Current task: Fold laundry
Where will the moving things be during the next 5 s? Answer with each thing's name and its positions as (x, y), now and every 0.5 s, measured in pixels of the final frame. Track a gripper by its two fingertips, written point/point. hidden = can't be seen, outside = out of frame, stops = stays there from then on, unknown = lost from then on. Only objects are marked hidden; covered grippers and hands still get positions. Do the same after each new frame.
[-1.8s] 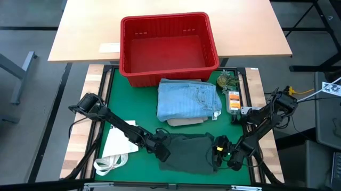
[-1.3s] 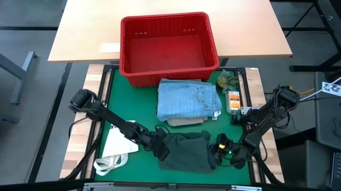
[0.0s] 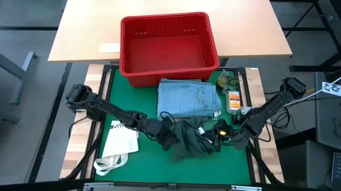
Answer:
dark green folded shirt: (191, 140) (191, 128) (190, 116) (189, 103) (188, 95) (188, 95) (187, 96) stops
left gripper: (180, 134)/(178, 135) (179, 123)/(178, 124) (178, 112)/(177, 114) (177, 99)/(177, 101) (177, 91)/(176, 92) (176, 90)/(175, 92) (172, 93)/(171, 95) (167, 95)/(167, 97) (165, 95)/(164, 97) (164, 95)/(163, 98) (161, 91)/(159, 97)
right gripper: (202, 135)/(202, 134) (199, 124)/(199, 123) (196, 114)/(196, 112) (195, 102)/(195, 100) (195, 95)/(195, 93) (198, 95)/(198, 93) (202, 96)/(202, 94) (204, 98)/(204, 95) (207, 99)/(207, 97) (208, 100)/(208, 97) (212, 102)/(212, 97)

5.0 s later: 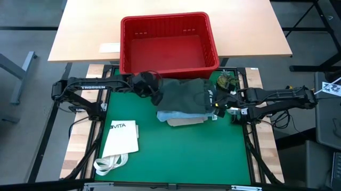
left gripper: (161, 91)/(159, 97) (157, 92)/(155, 98) (165, 102)/(163, 107) (172, 105)/(171, 108) (164, 102)/(164, 105) (166, 93)/(165, 95) (169, 92)/(168, 95) (168, 92)/(167, 95) (166, 93)/(165, 95) (150, 90)/(150, 95) (138, 91)/(138, 97)
right gripper: (212, 102)/(212, 97) (213, 102)/(213, 95) (200, 105)/(199, 100) (197, 107)/(196, 104) (201, 103)/(201, 100) (199, 98)/(198, 95) (202, 98)/(201, 95) (199, 96)/(198, 93) (194, 93)/(194, 91) (191, 92)/(191, 89) (190, 91)/(190, 88)

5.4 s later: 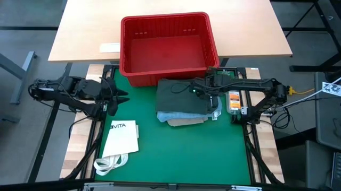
left gripper: (128, 93)/(129, 99) (126, 94)/(127, 99) (126, 94)/(127, 99) (128, 94)/(129, 99) (134, 92)/(134, 93) (132, 91)/(132, 93) (136, 102)/(136, 103) (131, 101)/(131, 102) (132, 101)/(132, 102) (133, 101)/(133, 102) (135, 101)/(135, 102)
right gripper: (190, 90)/(190, 87) (190, 99)/(190, 97) (195, 106)/(195, 103) (192, 106)/(192, 103) (200, 102)/(200, 99) (220, 91)/(220, 89) (216, 104)/(216, 102) (220, 106)/(220, 105) (217, 108)/(217, 107) (214, 109)/(214, 107) (213, 108)/(213, 107)

